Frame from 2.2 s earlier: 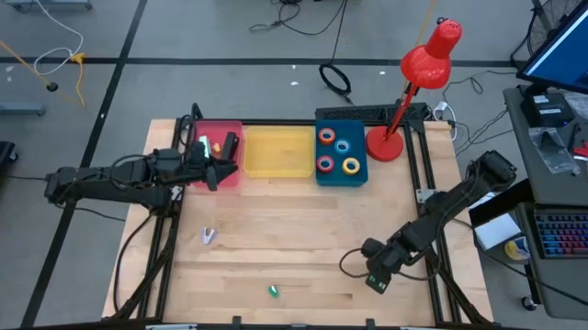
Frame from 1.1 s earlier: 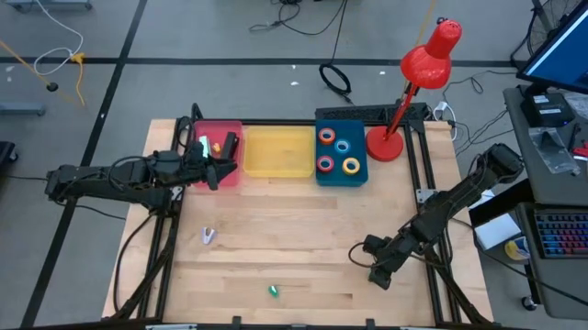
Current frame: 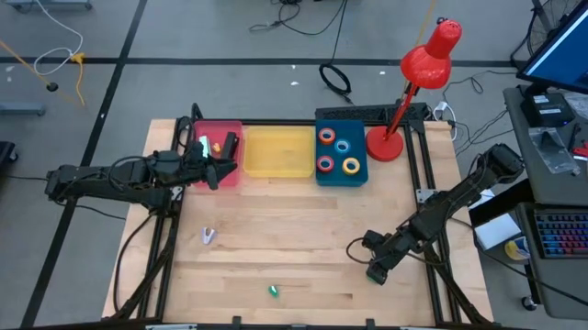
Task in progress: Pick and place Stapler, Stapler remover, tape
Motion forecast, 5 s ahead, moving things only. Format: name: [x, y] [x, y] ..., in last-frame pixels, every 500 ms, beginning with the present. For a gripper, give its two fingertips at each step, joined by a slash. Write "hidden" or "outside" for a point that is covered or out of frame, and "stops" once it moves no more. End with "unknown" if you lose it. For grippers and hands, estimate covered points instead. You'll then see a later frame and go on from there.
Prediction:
robot's right gripper: [369, 274]/[372, 269] [373, 277]/[376, 271] [375, 283]/[379, 276] [373, 278]/[377, 272] [373, 280]/[377, 274] [372, 280]/[375, 273] [373, 278]/[377, 272] [375, 277]/[379, 271] [378, 273]/[382, 267] [378, 276]/[382, 270] [381, 278]/[386, 273]

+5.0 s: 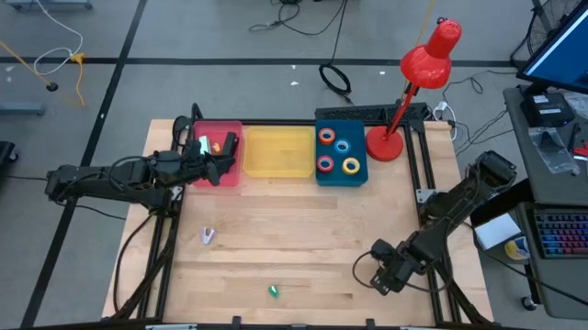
robot's right gripper: [381, 278]/[386, 273] [382, 280]/[387, 275] [383, 279]/[389, 275] [389, 286]/[395, 280] [389, 291]/[399, 282] [385, 294]/[394, 284] [381, 284]/[391, 275] [380, 281]/[391, 273] [381, 280]/[391, 272] [386, 274]/[389, 272] [368, 275]/[370, 274]

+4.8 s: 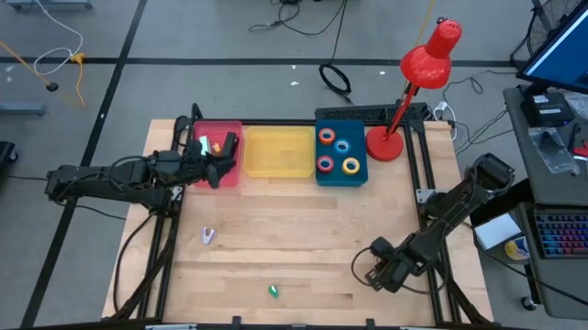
small green staple remover: hidden hidden [307, 209] [298, 194] [295, 190] hidden hidden hidden hidden [285, 196] hidden
robot's left gripper: [233, 156]/[237, 161] [239, 170]/[241, 175] [252, 178]/[252, 183] [278, 187]/[278, 190] [290, 193]/[290, 195] [302, 193]/[302, 196] [302, 195]/[302, 196] [301, 195]/[301, 196] [301, 201]/[301, 202] [288, 204]/[289, 205] [223, 168]/[226, 169]
robot's right gripper: [380, 273]/[382, 272] [335, 254]/[337, 253] [306, 203]/[306, 202] [294, 187]/[294, 186] [294, 183]/[294, 182] [294, 184]/[295, 183] [294, 185]/[295, 184] [294, 187]/[295, 186] [293, 190]/[295, 186] [293, 182]/[295, 177] [293, 188]/[295, 182]

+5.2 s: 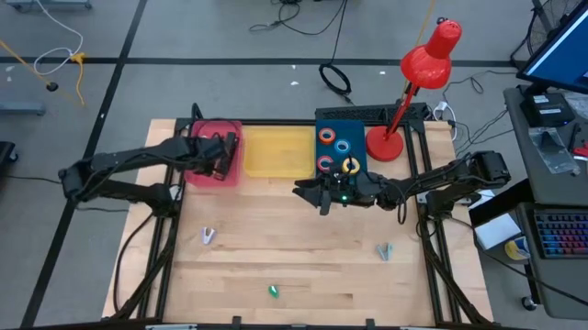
robot's left gripper: [205, 166]/[208, 167] [192, 171]/[195, 172] [192, 172]/[196, 174] [195, 173]/[200, 175] [191, 172]/[202, 176] [199, 197]/[210, 202] [217, 216]/[227, 222] [248, 247]/[249, 256] [262, 276]/[262, 282] [272, 288]/[272, 293] [272, 290]/[270, 296]
robot's right gripper: [293, 188]/[295, 183] [293, 189]/[295, 183] [293, 188]/[295, 182] [293, 188]/[295, 182] [293, 188]/[295, 182] [293, 188]/[295, 183] [293, 191]/[295, 185] [295, 202]/[298, 195] [302, 207]/[304, 196] [341, 200]/[341, 191] [359, 198]/[356, 190]

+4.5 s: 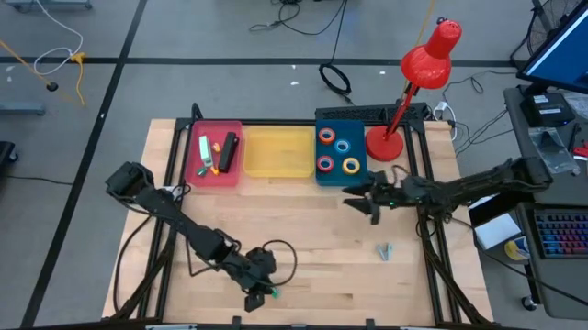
robot's left gripper: [272, 288]/[272, 293] [272, 290]/[270, 296] [276, 284]/[273, 290] [274, 289]/[271, 294] [276, 286]/[272, 296] [278, 283]/[271, 298] [276, 284]/[273, 291] [258, 235]/[258, 238] [211, 152]/[213, 155] [209, 133]/[213, 135] [216, 135]/[219, 136]
robot's right gripper: [341, 200]/[341, 191] [359, 198]/[356, 190] [357, 200]/[355, 192] [357, 200]/[354, 193] [357, 200]/[354, 193] [357, 200]/[355, 193] [356, 198]/[355, 191] [357, 196]/[355, 189] [357, 191]/[356, 184] stops

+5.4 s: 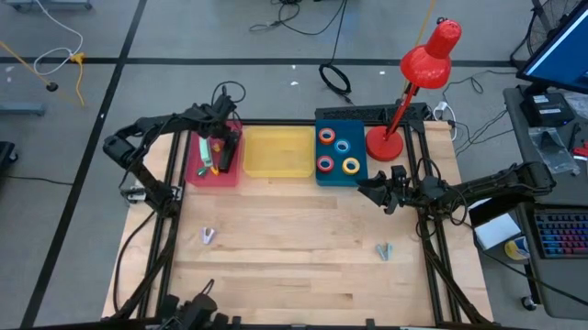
robot's left gripper: [219, 132]/[223, 133] [215, 129]/[227, 134] [219, 161]/[228, 167] [208, 200]/[218, 204] [199, 219]/[208, 222] [202, 222]/[211, 225] [203, 222]/[211, 225] [203, 221]/[210, 225] [199, 224]/[207, 227] [200, 223]/[208, 224] [194, 228]/[204, 228]
robot's right gripper: [357, 191]/[356, 185] [357, 191]/[356, 185] [357, 191]/[356, 185] [357, 191]/[356, 185] [357, 191]/[356, 185] [356, 195]/[355, 187] [356, 204]/[353, 197] [360, 190]/[358, 181] [369, 185]/[368, 177] stops

